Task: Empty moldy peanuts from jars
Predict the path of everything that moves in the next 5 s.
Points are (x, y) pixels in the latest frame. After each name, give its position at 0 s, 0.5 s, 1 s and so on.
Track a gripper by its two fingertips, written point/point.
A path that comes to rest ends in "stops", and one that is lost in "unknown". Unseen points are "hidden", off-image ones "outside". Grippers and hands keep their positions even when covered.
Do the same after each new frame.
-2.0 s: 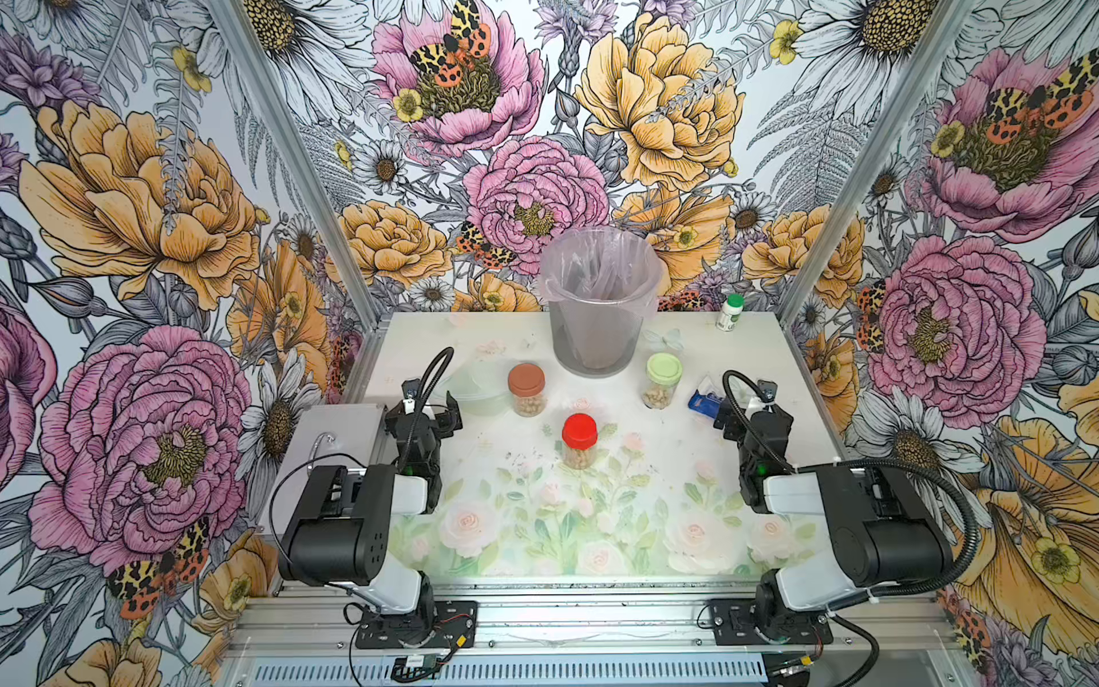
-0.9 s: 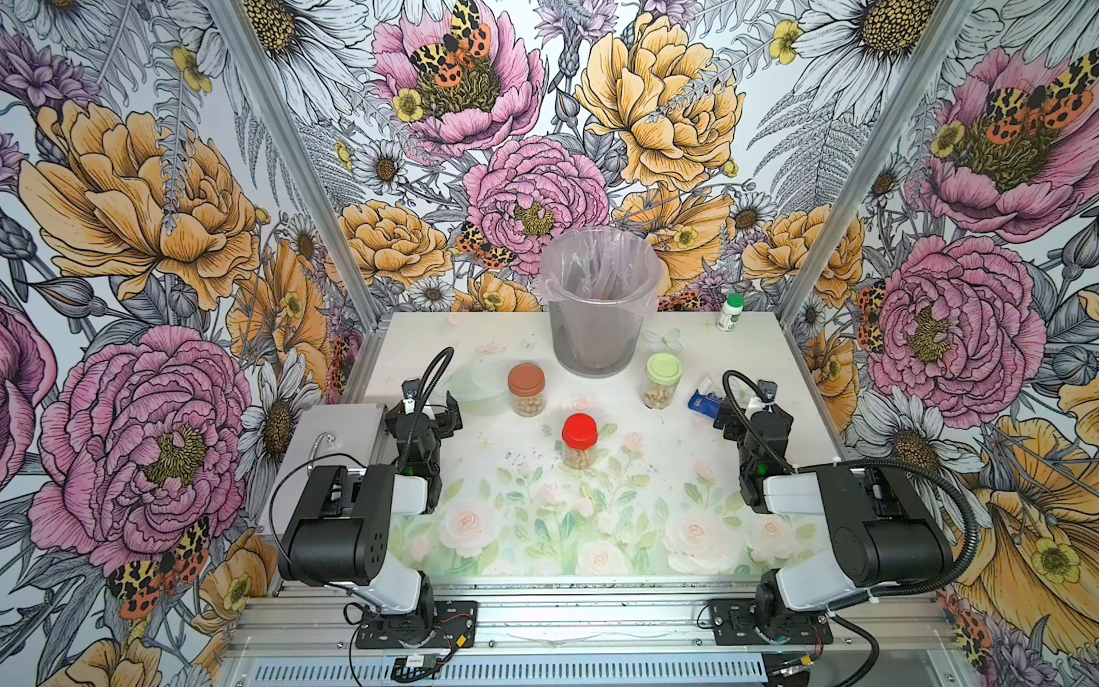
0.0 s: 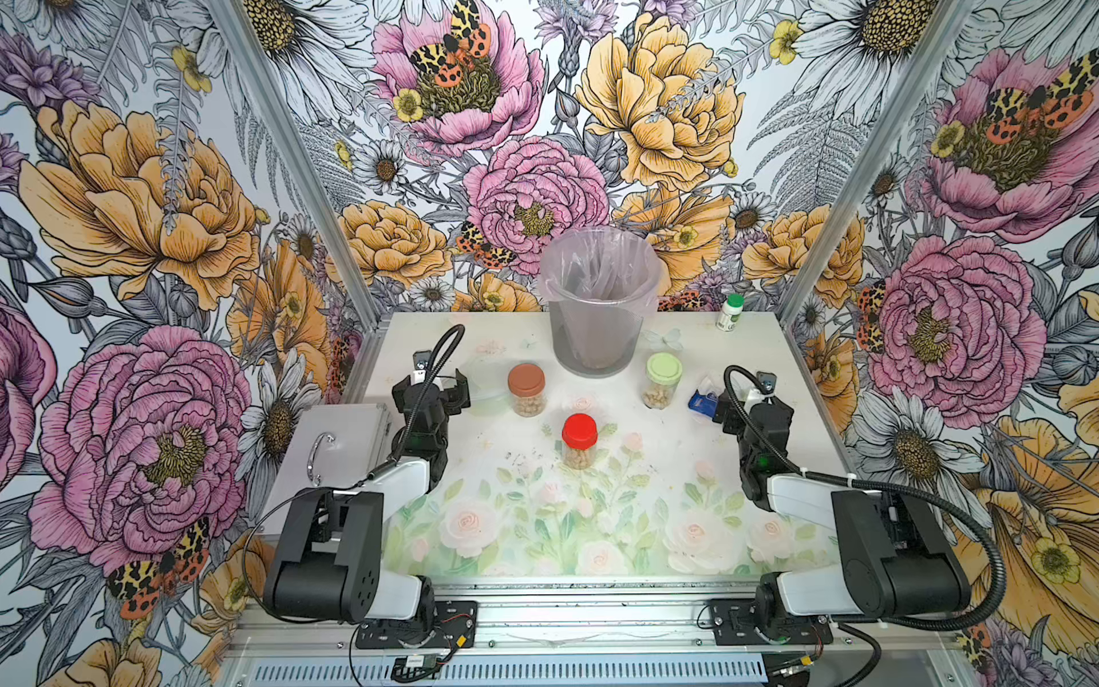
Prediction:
robot's left gripper: (412, 378)/(457, 373) (438, 356)/(486, 355) (469, 367)/(513, 361) (503, 359)/(546, 358) (514, 357)/(557, 356) (512, 354)/(556, 354) (513, 283)/(552, 273) (530, 295)/(566, 283) (535, 292)/(567, 282) (545, 287)/(565, 279) (547, 285)/(564, 279)
robot's right gripper: (727, 391)/(773, 400) (724, 372)/(770, 383) (691, 366)/(734, 373) (672, 376)/(715, 383) (655, 370)/(697, 374) (651, 367)/(694, 370) (649, 340)/(692, 343) (669, 315)/(712, 322) (680, 310)/(722, 318) (691, 297)/(731, 309) (677, 294)/(704, 305)

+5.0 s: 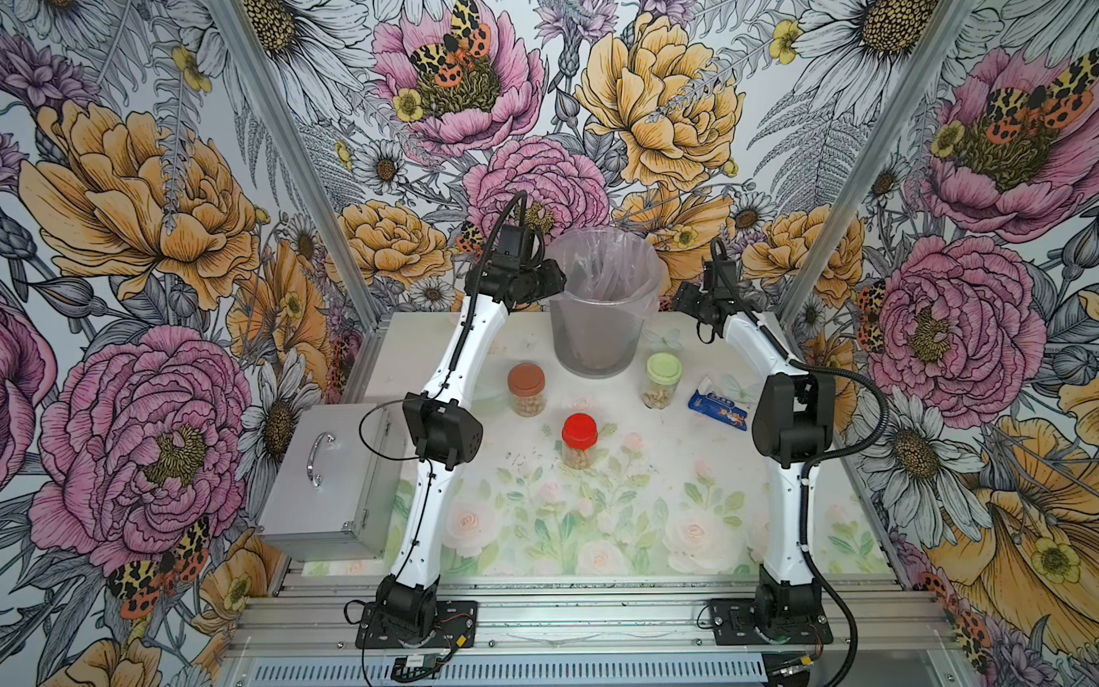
gray waste bin with plastic liner: (601, 301) (584, 299) (567, 297) (539, 305) (520, 314) (513, 316) (505, 318) (487, 314) (479, 310) (473, 318) (466, 335)
robot's left gripper: (547, 285)/(564, 279) (537, 283)/(553, 277) (514, 285)/(525, 280) (482, 294)/(491, 289) (454, 306)/(463, 302) (439, 313)/(452, 306) (437, 311)/(464, 299) (432, 322)/(451, 313) (424, 326)/(434, 321) (415, 336)/(424, 331) (404, 354)/(421, 345)
robot's right gripper: (677, 294)/(704, 305) (638, 292)/(666, 300) (613, 303)/(640, 308) (583, 311)/(614, 314) (572, 325)/(603, 326) (566, 329)/(596, 329) (551, 326)/(581, 325) (530, 342)/(559, 338) (521, 354)/(549, 348) (518, 353)/(548, 346) (518, 345)/(548, 338)

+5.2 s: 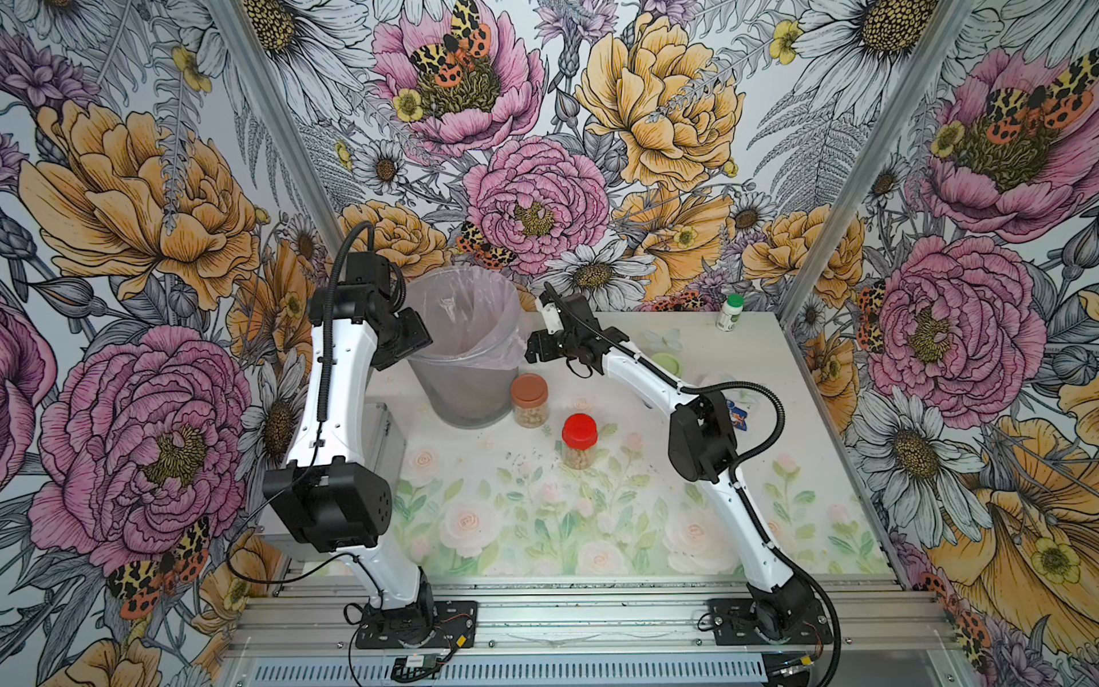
peanut jar with light green lid: (661, 380) (661, 380) (661, 380) (661, 380) (661, 380) (661, 380) (661, 380) (661, 379) (657, 379) (654, 368) (651, 359)
robot's left gripper: (398, 358)/(426, 343) (382, 352)/(428, 329) (482, 323)/(535, 323) (547, 323)/(593, 332) (560, 327)/(603, 335) (558, 330)/(601, 336) (559, 330)/(601, 336) (559, 333)/(601, 339) (564, 331)/(604, 346) (588, 340)/(619, 367) (604, 345)/(629, 380)
robot's right gripper: (518, 346)/(548, 339) (547, 343)/(579, 339) (611, 336)/(648, 334) (648, 372)/(688, 371) (647, 378)/(687, 377) (645, 380)/(685, 379) (644, 379)/(680, 379) (646, 378)/(678, 378) (642, 379)/(673, 382) (647, 361)/(675, 368) (642, 345)/(666, 355)

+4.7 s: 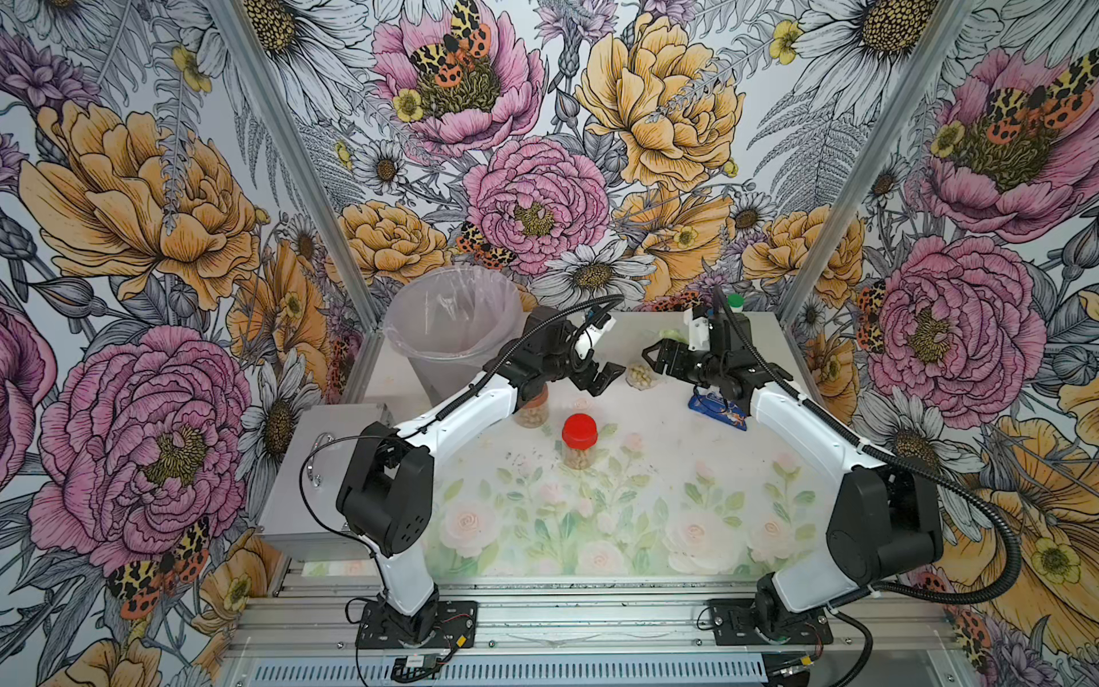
peanut jar with light green lid: (654, 361) (649, 358) (644, 355) (639, 352) (637, 350) (632, 350) (615, 346) (631, 357) (643, 367) stops
robot's left gripper: (594, 340)/(623, 370) (612, 340)/(636, 376) (618, 339)/(642, 374) (620, 339)/(644, 375) (624, 345)/(645, 376) (624, 344)/(644, 374) (599, 341)/(622, 367) (614, 341)/(641, 368) (632, 356)/(657, 385) stops
robot's right gripper: (644, 352)/(671, 362) (640, 342)/(663, 352) (633, 342)/(655, 351) (629, 343)/(651, 352) (628, 344)/(650, 352) (628, 343)/(651, 351) (635, 343)/(657, 350) (666, 318)/(686, 336) (651, 329)/(680, 347) (642, 331)/(679, 345) (635, 338)/(673, 348)

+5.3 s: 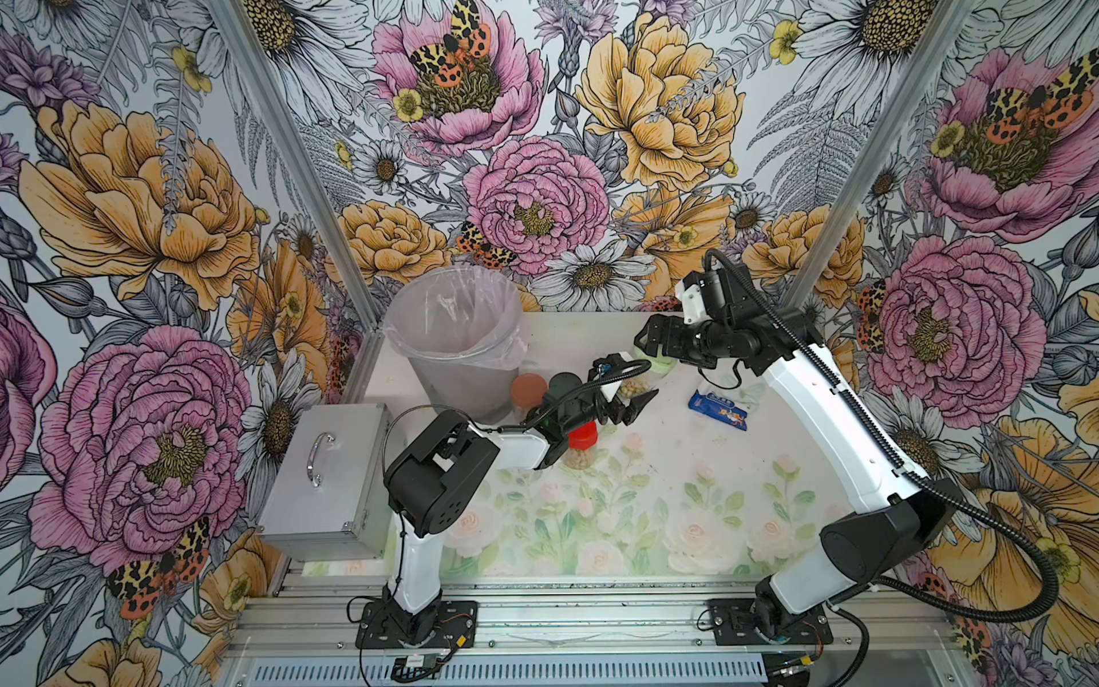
robot's right gripper: (636, 341)/(675, 350) (638, 335)/(679, 344) (637, 337)/(676, 345) (635, 343)/(670, 343) (630, 357)/(651, 333) (632, 366)/(650, 339) (651, 370)/(674, 341) (656, 329)/(696, 336) (648, 325)/(692, 341) (641, 333)/(684, 349) (638, 337)/(677, 351)

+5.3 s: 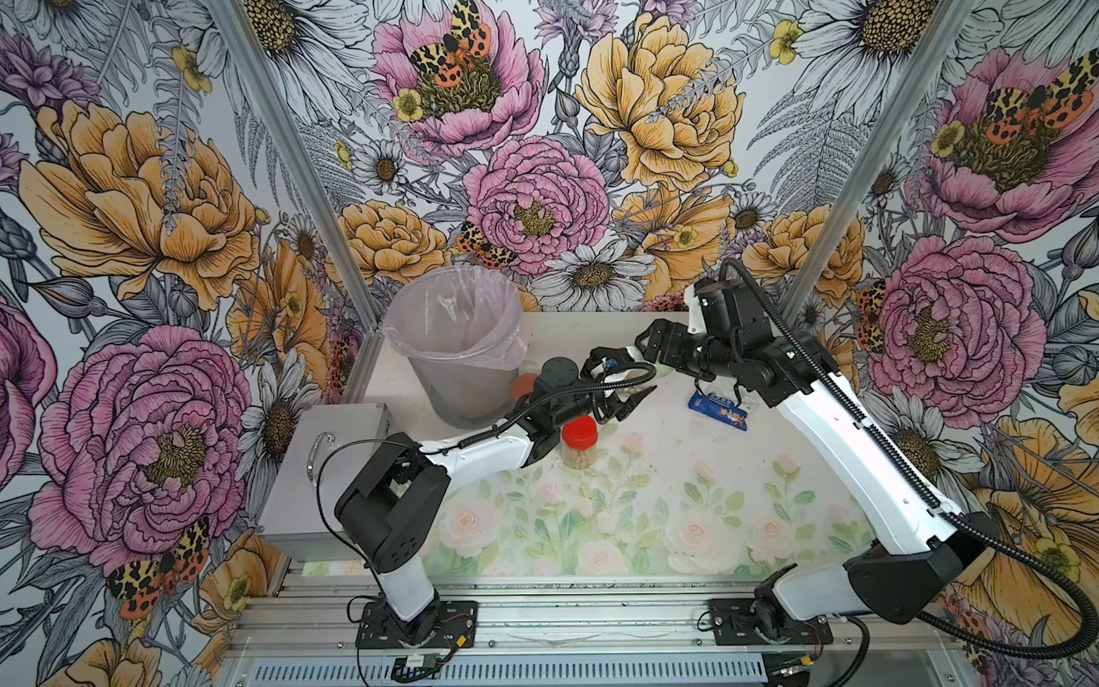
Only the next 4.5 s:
peanut jar with light green lid: (640, 371) (628, 365) (616, 359) stops
robot's left gripper: (630, 352)/(654, 386) (627, 350)/(648, 383) (619, 358)/(635, 389) (619, 358)/(635, 389) (612, 348)/(630, 378) stops
robot's right gripper: (637, 341)/(674, 354) (629, 343)/(663, 345) (612, 357)/(633, 336) (621, 374)/(639, 347) (647, 383)/(672, 357) (653, 322)/(683, 319) (615, 311)/(654, 310) (610, 313)/(651, 312) (603, 317)/(643, 316) (605, 323)/(644, 323)

